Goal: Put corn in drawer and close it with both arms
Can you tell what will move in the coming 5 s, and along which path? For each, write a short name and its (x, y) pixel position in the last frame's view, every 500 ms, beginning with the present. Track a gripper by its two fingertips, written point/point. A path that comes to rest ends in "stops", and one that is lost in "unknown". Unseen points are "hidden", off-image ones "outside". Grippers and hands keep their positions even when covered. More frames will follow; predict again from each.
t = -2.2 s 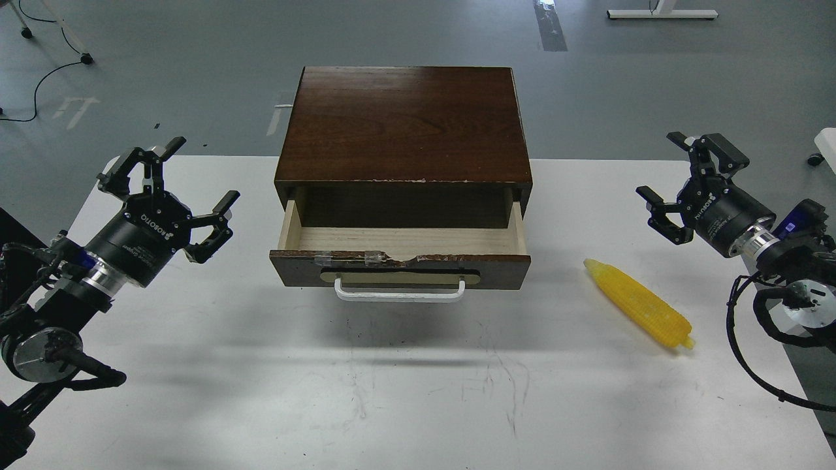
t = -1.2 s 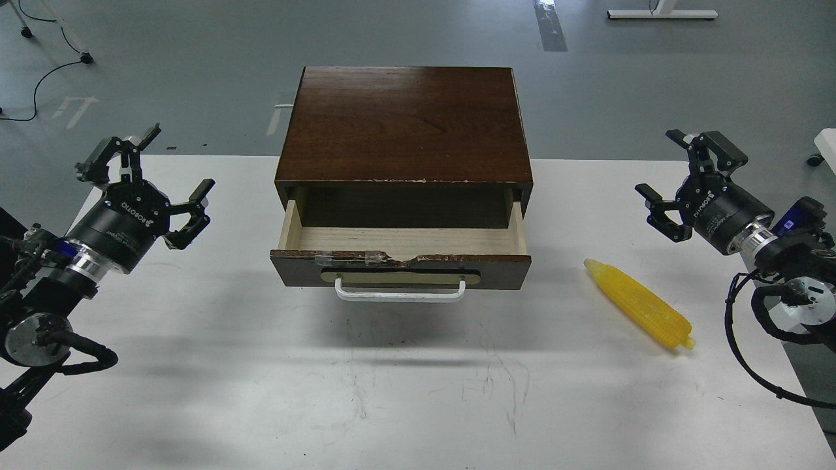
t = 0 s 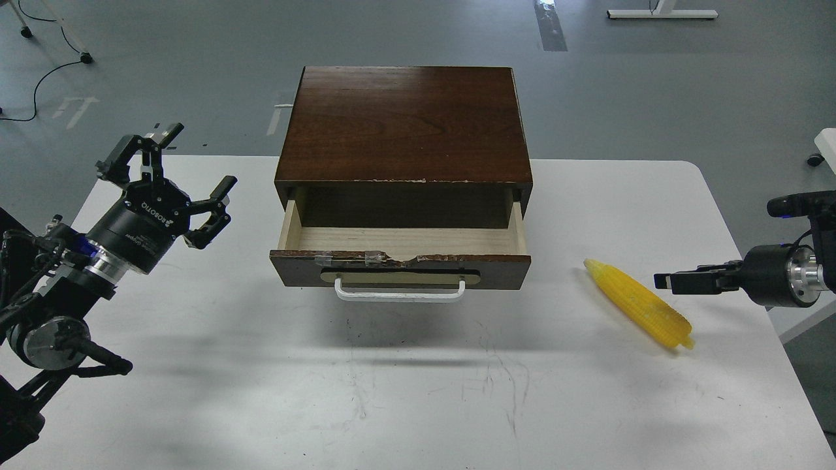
yellow corn cob: (640, 304) (640, 304) (641, 301) (626, 276) (531, 205) (437, 134) (381, 179) (385, 218) (392, 234) (393, 225) (393, 225)
robot's left gripper: (178, 131)/(231, 178) (179, 131)/(232, 179) (183, 137)/(234, 185) (184, 135)/(235, 183) (180, 132)/(233, 180) (175, 133)/(228, 181) (167, 132)/(222, 180) (167, 132)/(222, 180) (167, 132)/(222, 180) (165, 131)/(221, 179) (148, 109)/(202, 160)
robot's right gripper: (652, 263)/(692, 260) (630, 290)/(669, 280) (628, 305)/(650, 298) (635, 281)/(640, 279) (589, 119)/(593, 117) (437, 137)/(441, 132) (382, 204)/(385, 196) (387, 232)/(401, 190) (369, 201)/(395, 152) outside (669, 45)/(648, 102)

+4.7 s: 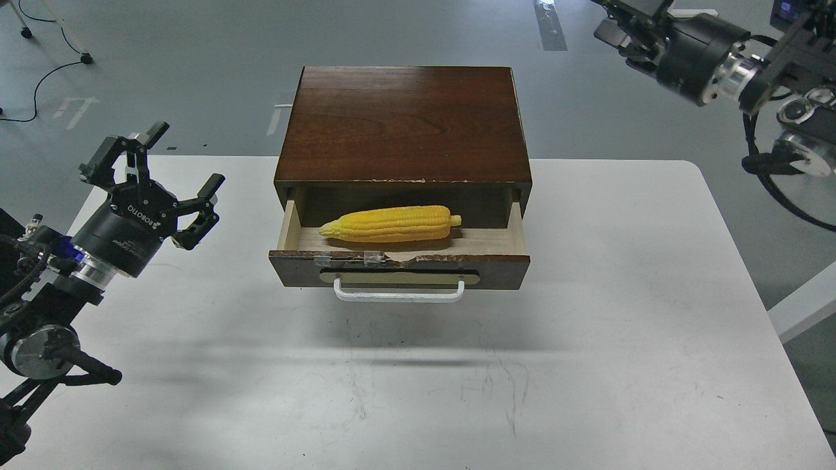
yellow corn cob: (393, 225) (393, 225) (393, 225) (393, 225) (393, 225) (392, 224) (391, 223) (391, 213) stops
wooden drawer with white handle: (401, 244) (401, 244) (401, 244) (401, 244) (401, 244) (401, 243) (400, 242) (400, 232) (401, 226) (401, 221) (401, 217)
robot's left gripper: (164, 130)/(220, 177) (140, 65)/(192, 122) (396, 177)/(385, 172) (481, 335)/(481, 335) (450, 361)/(450, 361) (424, 330)/(424, 330) (415, 313)/(415, 313) (407, 298)/(407, 298) (407, 289)/(407, 289) (410, 280)/(410, 280) (409, 265)/(409, 265)
robot's right gripper: outside/(589, 17) (668, 96)/(649, 148) (670, 137)/(655, 186) (668, 143)/(654, 192) (664, 148)/(651, 196) (663, 156)/(651, 203) (659, 157)/(647, 204) (657, 161)/(646, 208) (656, 163)/(645, 210) (656, 166)/(645, 213) (656, 173)/(645, 219)

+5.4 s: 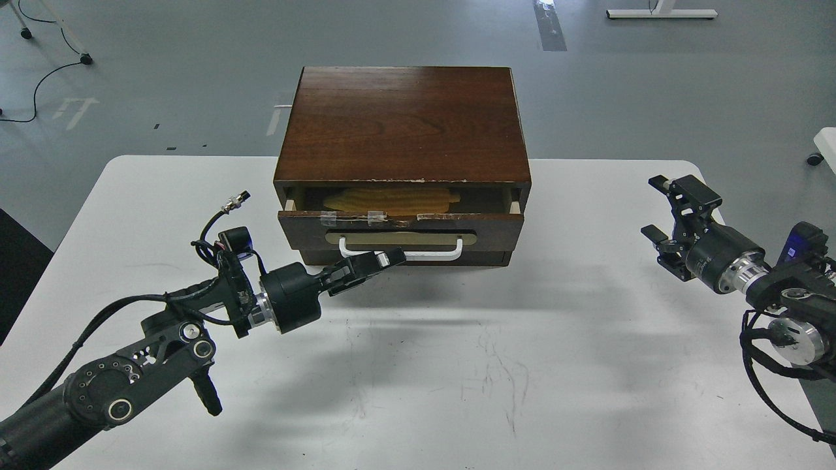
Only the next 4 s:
wooden drawer with white handle: (401, 213) (402, 209) (402, 209) (402, 205) (402, 199) (402, 191) stops
robot's left gripper: (404, 265)/(404, 265) (406, 266)/(406, 266) (410, 273)/(410, 273) (401, 264)/(401, 264) (399, 258)/(399, 258) (392, 245)/(392, 245) (392, 239)/(392, 239) (404, 266)/(397, 277) (301, 166)/(326, 213)
robot's right gripper: (656, 173)/(645, 219) (656, 175)/(646, 221) (657, 178)/(647, 225) (656, 180)/(646, 227) (656, 183)/(646, 229) (657, 186)/(647, 232) (658, 188)/(649, 234) (658, 190)/(649, 236) (664, 166)/(648, 212)

